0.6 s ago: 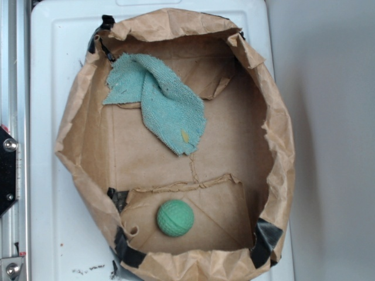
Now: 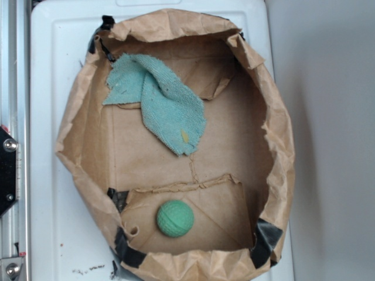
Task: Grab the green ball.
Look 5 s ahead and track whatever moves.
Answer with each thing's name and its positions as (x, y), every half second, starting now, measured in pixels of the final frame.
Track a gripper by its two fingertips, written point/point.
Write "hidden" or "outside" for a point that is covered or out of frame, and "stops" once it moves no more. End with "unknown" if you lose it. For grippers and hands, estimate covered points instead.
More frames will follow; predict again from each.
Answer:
robot's right gripper: outside (109, 156)/(124, 240) (188, 145)/(221, 207) (200, 146)/(240, 195) (199, 160)/(237, 208) (175, 163)/(209, 210) (147, 171)/(177, 219) (146, 194)/(177, 243) (169, 210)/(201, 259) (202, 205)/(235, 248) (209, 213)/(227, 238)

